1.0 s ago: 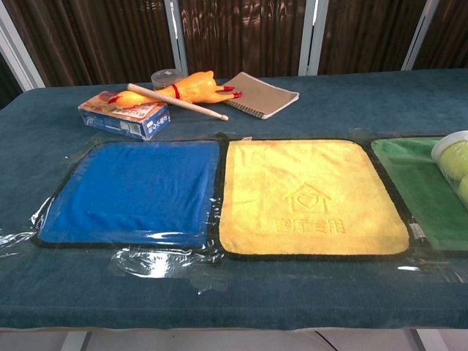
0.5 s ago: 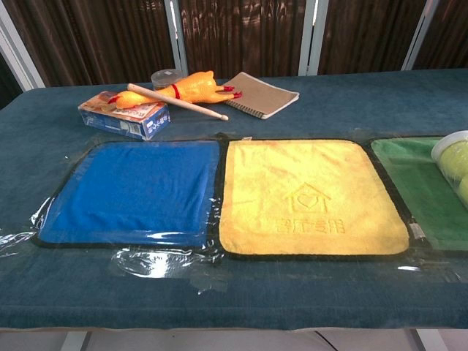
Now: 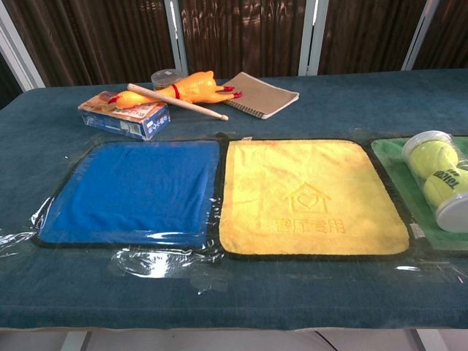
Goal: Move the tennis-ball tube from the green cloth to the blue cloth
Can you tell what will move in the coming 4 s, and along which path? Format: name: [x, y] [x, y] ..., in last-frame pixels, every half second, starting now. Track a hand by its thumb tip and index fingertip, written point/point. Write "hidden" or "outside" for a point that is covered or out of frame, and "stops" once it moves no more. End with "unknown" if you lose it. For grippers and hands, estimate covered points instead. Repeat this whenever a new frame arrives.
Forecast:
clear tennis-ball tube: [445, 179] [401, 177] [357, 175] [301, 172] [253, 169] [227, 167] [196, 167] [179, 166] [171, 166]
silver and black robot hand: outside [458, 222]/[427, 171] [409, 215]/[380, 167] [362, 210]/[334, 167] [316, 204]/[290, 163] [275, 201]/[253, 162] [246, 201]/[226, 160] [225, 202]/[205, 157] [217, 200]/[195, 152]

